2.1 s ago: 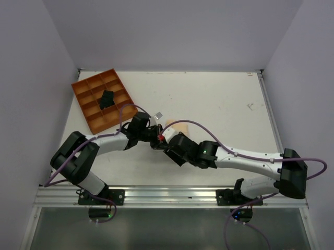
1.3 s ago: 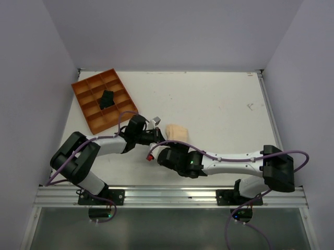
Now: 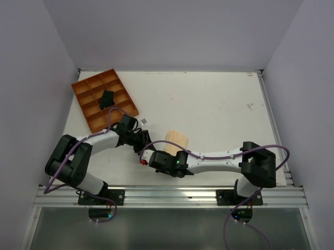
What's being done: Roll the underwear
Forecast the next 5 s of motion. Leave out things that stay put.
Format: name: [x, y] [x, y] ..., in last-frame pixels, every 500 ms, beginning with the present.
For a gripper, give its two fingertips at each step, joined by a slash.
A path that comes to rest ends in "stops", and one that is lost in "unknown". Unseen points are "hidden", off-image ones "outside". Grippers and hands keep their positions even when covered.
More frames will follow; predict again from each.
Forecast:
robot's left gripper: [153, 154]/[157, 152] [145, 146]/[150, 145] [146, 138]/[148, 138] [151, 133]/[152, 134] [160, 150]/[161, 154] [164, 150]/[165, 154] [166, 154]/[167, 158] [169, 155]/[169, 155] stops
robot's right gripper: [171, 167]/[171, 165] [167, 166]/[168, 164] [168, 164]/[169, 163] [169, 163]/[170, 163] [168, 164]/[169, 163] [168, 164]/[169, 163] [168, 164]/[169, 164] [169, 164]/[172, 163] [175, 159]/[179, 157] [179, 153]/[180, 153] [174, 158]/[175, 158]

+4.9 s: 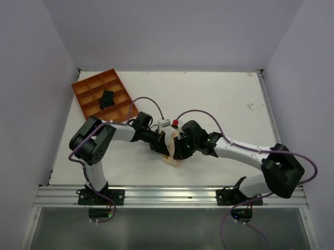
beige underwear: [177, 149] [177, 149] [177, 147] [178, 145] [178, 145] [178, 145] [178, 145] [177, 146] [175, 151] [174, 153] [173, 154]
robot's left gripper: [169, 154]/[169, 154] [169, 153]/[169, 154] [169, 154]/[169, 154] [170, 153]/[170, 153] [170, 153]/[170, 153] [170, 153]/[170, 153] [170, 153]/[170, 153] [165, 148]/[167, 149] [154, 135]/[157, 135] [130, 95]/[135, 96] [150, 108]/[154, 114]
robot's right gripper: [174, 157]/[174, 157] [177, 160]/[178, 160] [168, 168]/[173, 161] [170, 165]/[173, 157] [172, 162]/[174, 153] [173, 161]/[174, 151] [174, 160]/[175, 156] [171, 160]/[173, 157] [167, 163]/[168, 160] stops

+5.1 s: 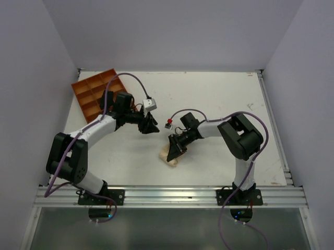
beige underwear: [173, 155] [173, 155] [173, 155] [175, 154] [178, 154] [181, 153] [183, 153] [183, 153] [183, 153] [183, 153] [180, 154]
robot's left gripper: [157, 124]/[159, 130] [163, 140]/[162, 148] [168, 153]/[166, 160] [169, 156]/[168, 157] [173, 157]/[173, 158] [176, 157]/[175, 158] [177, 157]/[176, 158] [178, 158]/[177, 158] [178, 158]/[177, 159] [174, 156]/[174, 158] [164, 145]/[165, 148]
robot's right gripper: [168, 160]/[169, 160] [169, 161]/[170, 161] [169, 161]/[170, 161] [170, 160]/[171, 160] [176, 160]/[180, 159] [188, 153]/[195, 151] [183, 155]/[193, 150] [176, 162]/[183, 153] [177, 163]/[180, 158] [175, 163]/[178, 160] [173, 159]/[176, 157]

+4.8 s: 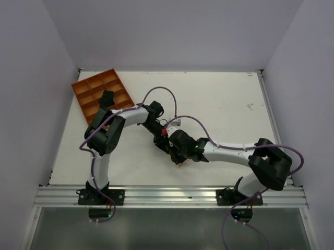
beige underwear: [181, 154] [180, 155] [177, 155] [174, 158] [173, 160] [173, 160] [176, 163] stops
robot's left gripper: [169, 150]/[169, 152] [158, 140]/[159, 142] [146, 96]/[152, 100] [157, 123]/[160, 128] [164, 148]/[165, 155] [167, 157]/[167, 160] [171, 161]/[171, 163] [173, 162]/[174, 163] stops
robot's right gripper: [173, 159]/[176, 157] [173, 159]/[176, 157] [171, 157]/[174, 157] [167, 164]/[169, 164] [167, 166]/[168, 166] [167, 166]/[169, 166] [172, 168]/[175, 167] [186, 165]/[192, 165] [172, 166]/[182, 161] [170, 172]/[178, 165] [173, 172]/[177, 168]

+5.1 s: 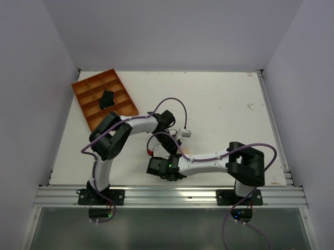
beige underwear: [178, 162] [174, 161] [169, 159] [167, 159] [167, 158] [168, 160] [168, 162] [169, 162] [170, 162] stops
robot's left gripper: [174, 161]/[174, 164] [162, 147]/[165, 149] [156, 139]/[159, 141] [140, 102]/[146, 105] [152, 112]/[155, 115] [161, 136]/[161, 143] [167, 152]/[165, 160] [167, 157]/[165, 164] [167, 163]/[167, 163] [171, 162]/[171, 162] [171, 161]/[171, 162]
robot's right gripper: [173, 172]/[177, 168] [168, 167]/[171, 164] [162, 166]/[166, 164] [162, 166]/[164, 164] [164, 165]/[166, 165] [167, 167]/[168, 168] [168, 169]/[169, 169] [168, 168]/[169, 169] [169, 169]/[171, 170] [177, 166]/[182, 166] [185, 162]/[193, 159]

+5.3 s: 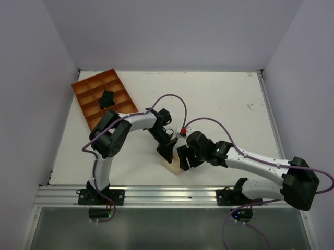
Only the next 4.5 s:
robot's right gripper: [180, 166]/[191, 161] [176, 162]/[186, 158] [175, 162]/[184, 158] [174, 163]/[183, 158] [176, 161]/[185, 156] [178, 160]/[187, 154] [174, 166]/[182, 159] [174, 170]/[182, 162] [172, 170]/[180, 162] [171, 170]/[179, 162]

